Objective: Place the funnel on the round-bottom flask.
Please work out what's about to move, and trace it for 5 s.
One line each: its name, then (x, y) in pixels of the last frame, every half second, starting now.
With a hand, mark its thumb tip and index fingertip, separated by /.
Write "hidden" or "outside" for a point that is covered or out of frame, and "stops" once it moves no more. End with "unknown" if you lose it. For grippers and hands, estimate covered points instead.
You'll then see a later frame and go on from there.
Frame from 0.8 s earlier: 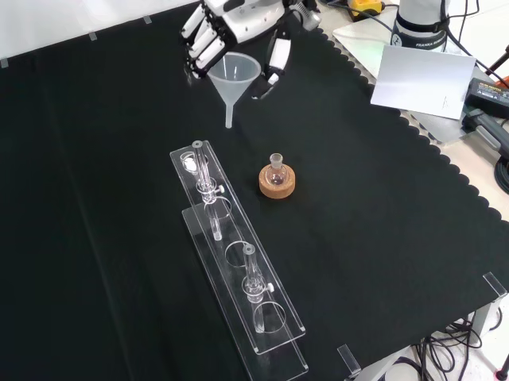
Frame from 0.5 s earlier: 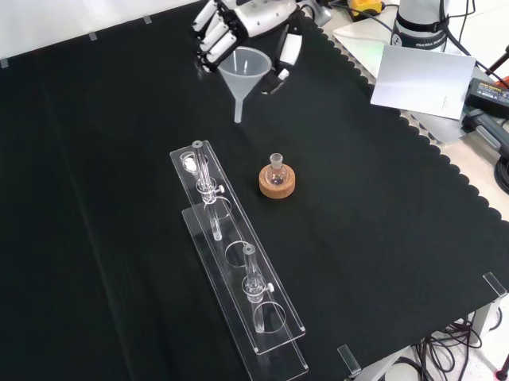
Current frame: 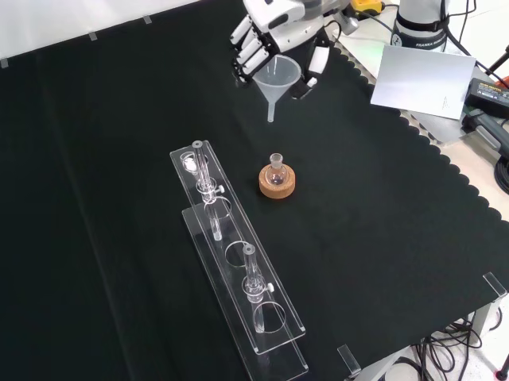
translucent plastic funnel: (276, 80) (289, 96) (288, 111) (288, 125) (282, 126) (282, 136) (279, 139) (276, 138) stops
white five-fingered robot hand: (294, 97)/(243, 82) (306, 112)/(258, 98) (305, 125)/(259, 113) (305, 138)/(259, 128) (298, 138)/(253, 128) (298, 149)/(253, 140) (295, 151)/(250, 143) (293, 150)/(248, 142) (295, 151)/(246, 145) (299, 153)/(243, 150) (310, 152)/(241, 147)

